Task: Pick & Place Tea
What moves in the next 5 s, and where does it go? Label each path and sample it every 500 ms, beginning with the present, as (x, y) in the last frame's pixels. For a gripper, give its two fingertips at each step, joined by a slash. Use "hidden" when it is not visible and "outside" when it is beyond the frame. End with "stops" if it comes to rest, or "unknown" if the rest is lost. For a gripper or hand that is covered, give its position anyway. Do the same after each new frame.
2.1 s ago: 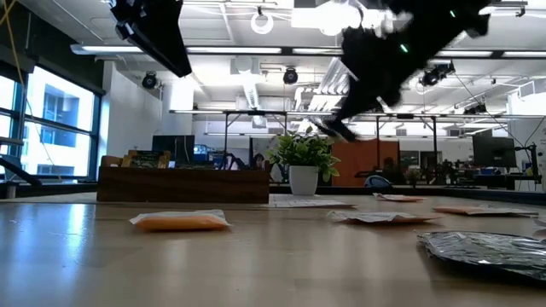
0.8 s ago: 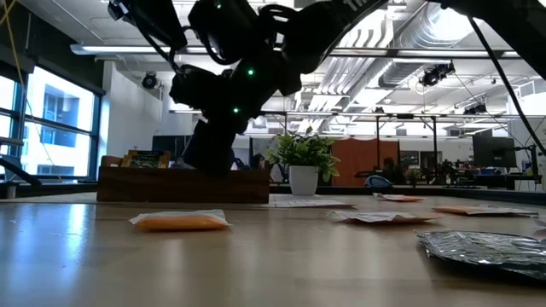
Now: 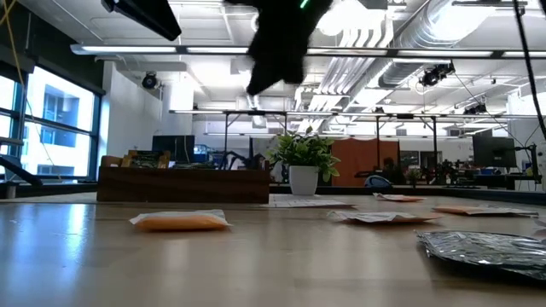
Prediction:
silver foil tea packet: (543, 223) (543, 223) (543, 223) (543, 223) (480, 212) (478, 211) (457, 212) (440, 213) (434, 217) (417, 220) (399, 215)
orange and white tea packet: (383, 217) (383, 217) (383, 217) (383, 217) (383, 217) (383, 217) (383, 217) (378, 218) (353, 219) (329, 219) (318, 218)
orange and white tea packet: (484, 211) (484, 211) (484, 211) (484, 211) (404, 207) (400, 206) (400, 206) (400, 206) (400, 206) (400, 206) hidden
robot's left gripper: (176, 38)/(180, 35) (176, 37)/(180, 33) (176, 37)/(181, 32) (176, 37)/(181, 32) (178, 36)/(183, 29) (175, 38)/(179, 31) (172, 43)/(177, 36) (171, 51)/(175, 45) stops
robot's right gripper: (250, 96)/(253, 86) (526, 28)/(493, 42) outside outside (479, 167)/(469, 169) (480, 184)/(462, 176) (479, 235)/(456, 225) (437, 207)/(436, 213) (384, 154)/(373, 153) (405, 252)/(379, 241) (396, 256)/(392, 254)

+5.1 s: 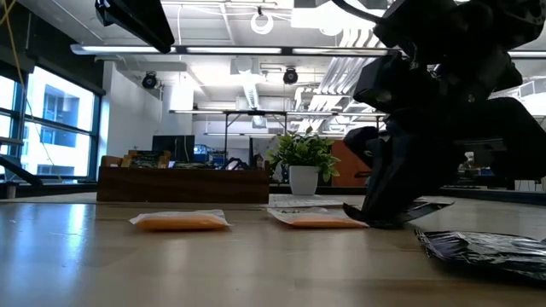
silver foil tea packet: (396, 213) (340, 162) (285, 111) (248, 106) (225, 132) (201, 158) (191, 170) stops
silver foil tea packet: (490, 253) (490, 253) (490, 253) (490, 253) (490, 253) (490, 253) (490, 253) (490, 253) (490, 253) (490, 253) (462, 243)
robot's left gripper: (169, 51)/(172, 45) (181, 39)/(185, 28) (209, 5)/outside outside (214, 2)/outside (204, 18)/(208, 1) (191, 18)/(196, 1) (153, 12)/outside (146, 19)/(154, 9) (145, 20)/(153, 9) (141, 22)/(148, 10)
robot's right gripper: (394, 255)/(393, 255) (323, 139)/(323, 139) (274, 66)/(274, 67) (226, 103)/(226, 103) (207, 150)/(207, 150) (201, 143)/(209, 144) (202, 100)/(211, 95) (316, 64)/(316, 64) (371, 51)/(356, 64) (537, 158)/(413, 165) (467, 281)/(380, 257)

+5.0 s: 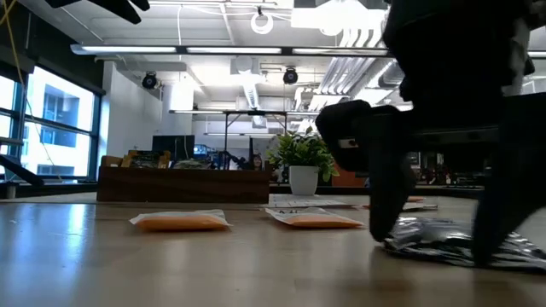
silver foil tea packet: (462, 243) (336, 218) (328, 220) (320, 222) (314, 214) (229, 99) (197, 138) (182, 159) (175, 162) stops
orange and white tea packet: (314, 218) (267, 210) (261, 209) (256, 209) stops
robot's right gripper: (467, 281)/(380, 257) (309, 225)/(300, 217) (304, 203)/(284, 192) (307, 263)/(291, 250) (277, 211)/(277, 211) (225, 90)/(225, 90) (183, 128)/(183, 128) (187, 145)/(192, 146) (164, 121)/(176, 122) (178, 128)/(180, 129) (189, 121)/(191, 127)

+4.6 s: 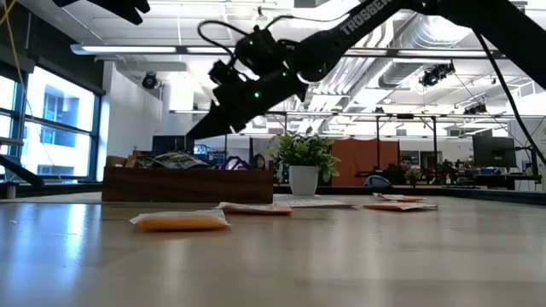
silver foil tea packet: (174, 162) (174, 162) (175, 163) (176, 163) (179, 158) (193, 150) (217, 146) (194, 153) (198, 160) stops
robot's right gripper: (187, 133)/(189, 134) (186, 127)/(189, 132) (183, 137)/(189, 141) (182, 152)/(186, 155) (177, 141)/(177, 141) (186, 130)/(186, 130) (227, 119)/(227, 119) (203, 137)/(203, 137) (199, 140)/(203, 141) (191, 127)/(203, 131) (203, 142)/(209, 141)

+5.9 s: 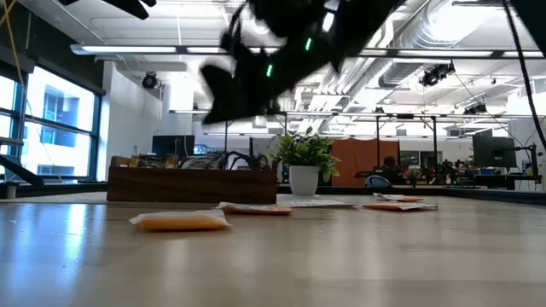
orange and white tea packet: (398, 198) (398, 198) (398, 198) (398, 198) (389, 197) (367, 179) (306, 100) (251, 141) (245, 165) (245, 170) (245, 176)
robot's left gripper: (148, 17)/(155, 6) (146, 23)/(153, 12) (158, 11)/outside (161, 8)/outside (162, 8)/outside (162, 8)/outside (165, 5)/outside (163, 6)/outside stops
robot's right gripper: (203, 123)/(203, 123) (296, 68)/(296, 68) (347, 95)/(349, 96) (378, 157)/(389, 158) (381, 202)/(393, 200) (374, 201)/(375, 201) (301, 96)/(302, 97) (246, 130)/(247, 130) (239, 145)/(246, 145) (232, 95)/(239, 94) (248, 87)/(246, 92)

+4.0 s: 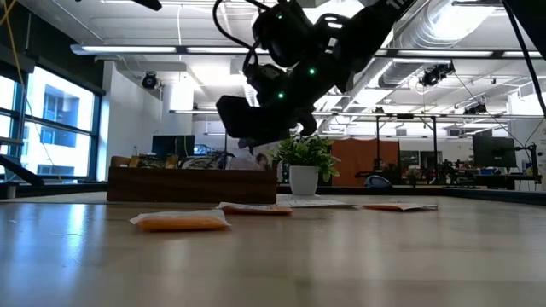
orange and white tea packet: (255, 209) (255, 209) (255, 209) (255, 209) (255, 209) (257, 209) (255, 205) (252, 196) (234, 203) (220, 208) (224, 207)
robot's right gripper: (239, 145)/(246, 145) (232, 95)/(239, 94) (248, 87)/(246, 92) (235, 181)/(234, 181) (230, 205)/(230, 202) (228, 203)/(227, 200) (247, 240)/(246, 238) (230, 158)/(230, 158) (209, 139)/(209, 139) (216, 203)/(218, 196) (242, 227)/(241, 225)

